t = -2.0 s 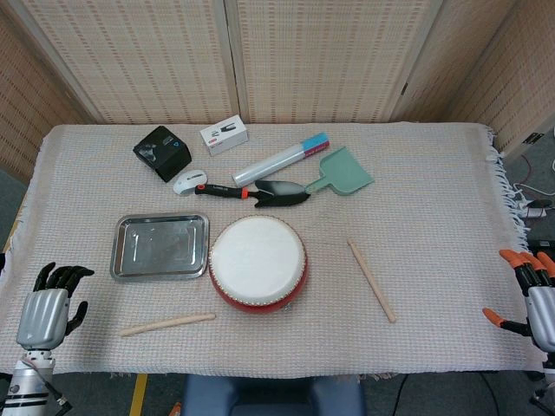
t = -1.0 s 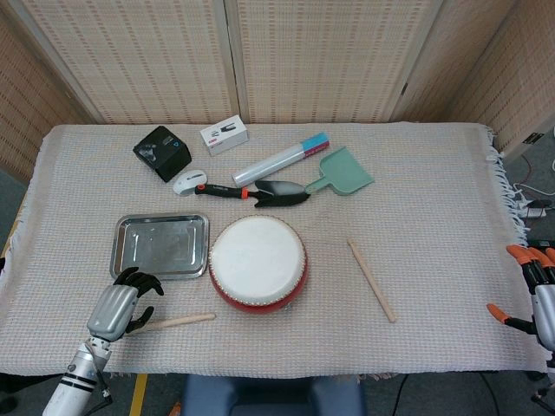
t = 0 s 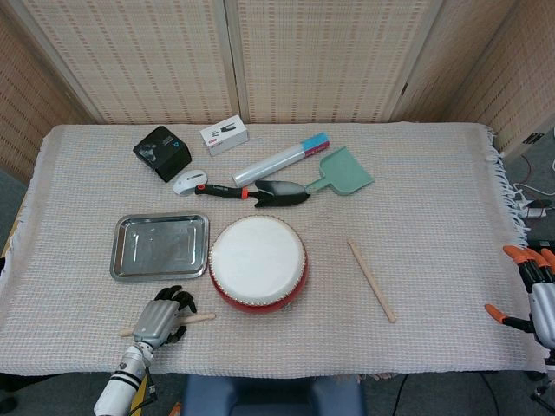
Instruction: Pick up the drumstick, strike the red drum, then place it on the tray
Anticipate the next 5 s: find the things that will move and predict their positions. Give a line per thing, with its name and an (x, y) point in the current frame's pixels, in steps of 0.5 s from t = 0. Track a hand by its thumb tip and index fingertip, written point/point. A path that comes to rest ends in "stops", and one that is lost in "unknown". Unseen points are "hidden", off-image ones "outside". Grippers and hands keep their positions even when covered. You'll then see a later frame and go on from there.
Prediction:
wooden drumstick: (167, 324) (169, 322) (171, 319) (175, 313) (175, 300) (170, 289) (164, 288) (157, 290) (156, 299) (158, 306) (166, 315)
left robot hand: (184, 327)/(195, 312) (185, 326)/(195, 317) (186, 325)/(197, 319) (187, 322)/(195, 316) (183, 310)/(190, 296) (177, 291)/(182, 273) (180, 283)/(177, 273) (176, 288)/(174, 282) (171, 290)/(177, 291) (175, 305)/(185, 302) (185, 320)/(195, 315)

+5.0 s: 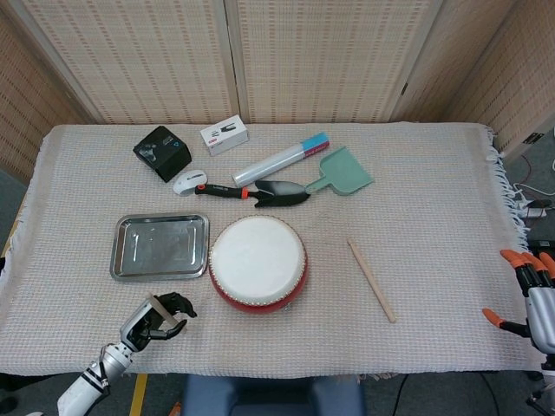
wooden drumstick: (166, 315) (175, 313) (182, 318) (181, 322) (178, 325) (175, 325) (170, 335) (168, 324) (167, 312) (161, 275) (186, 246)
left robot hand: (186, 321)/(196, 315) (189, 323)/(199, 320) (193, 335)/(201, 325) (196, 340)/(197, 330) (198, 344)/(188, 338) (202, 345)/(183, 340) (206, 350)/(179, 343) (202, 339)/(175, 338) (193, 323)/(168, 330) (165, 286)/(156, 283) (170, 255)/(167, 248)

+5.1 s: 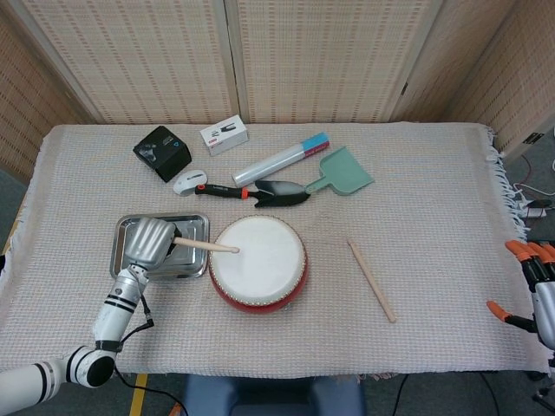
wooden drumstick: (190, 243) (199, 244) (196, 236) (198, 237) (200, 238) (198, 232) (196, 231) (200, 241) (197, 240) (196, 242) (186, 230)
left robot hand: (172, 250)/(169, 244) (180, 251)/(178, 243) (179, 246)/(177, 239) (181, 245)/(178, 238) (182, 245)/(179, 238) (182, 241)/(179, 234) (181, 242)/(178, 234) (182, 247)/(179, 240) (179, 247)/(177, 240) (179, 248)/(176, 241) (172, 241)/(169, 234)
right robot hand: (487, 302)/(506, 243) (489, 302)/(509, 244) (489, 303)/(509, 244) (486, 305)/(504, 247) (481, 311)/(493, 252) stops

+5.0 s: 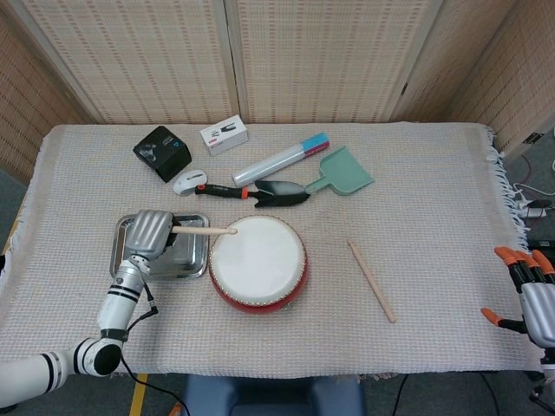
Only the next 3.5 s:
wooden drumstick: (186, 230) (169, 219) (172, 225) (173, 234) (176, 238) stops
left robot hand: (172, 241)/(169, 234) (156, 232)/(154, 224) (158, 235)/(157, 227) (159, 240)/(158, 232) (159, 246)/(172, 203) (157, 248)/(168, 202) (138, 250)/(141, 205) (97, 267)/(100, 231)

